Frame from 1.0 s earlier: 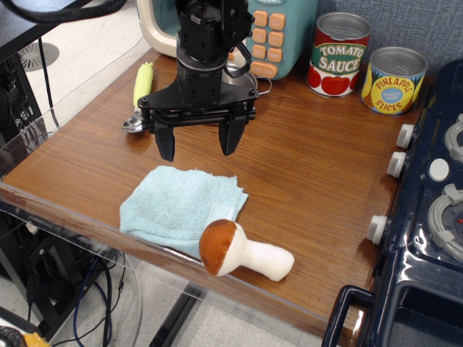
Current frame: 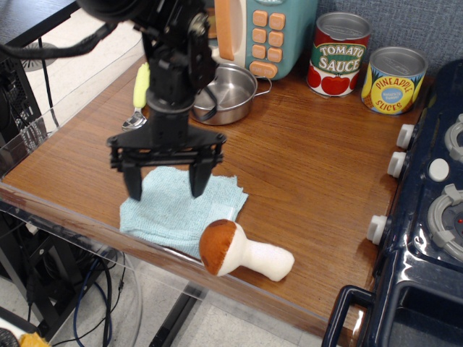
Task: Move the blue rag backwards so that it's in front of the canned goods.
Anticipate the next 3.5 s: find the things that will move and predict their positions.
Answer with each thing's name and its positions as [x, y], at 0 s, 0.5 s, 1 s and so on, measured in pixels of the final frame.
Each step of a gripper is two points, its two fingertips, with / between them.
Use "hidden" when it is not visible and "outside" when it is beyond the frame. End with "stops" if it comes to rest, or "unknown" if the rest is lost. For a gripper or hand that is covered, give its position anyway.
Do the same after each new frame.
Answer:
light blue rag: [182, 210] [183, 211] [203, 200] [280, 174] [338, 155] [343, 148] stops
plush mushroom with brown cap: [242, 252] [242, 252] [247, 254] [252, 254] stops
black robot gripper: [135, 200]/[198, 196] [143, 213]/[201, 212] [166, 200]/[221, 200] [245, 168]/[297, 173] [305, 150]/[355, 155] [311, 141]/[360, 147] [309, 140]/[361, 145] [295, 111]/[350, 111]

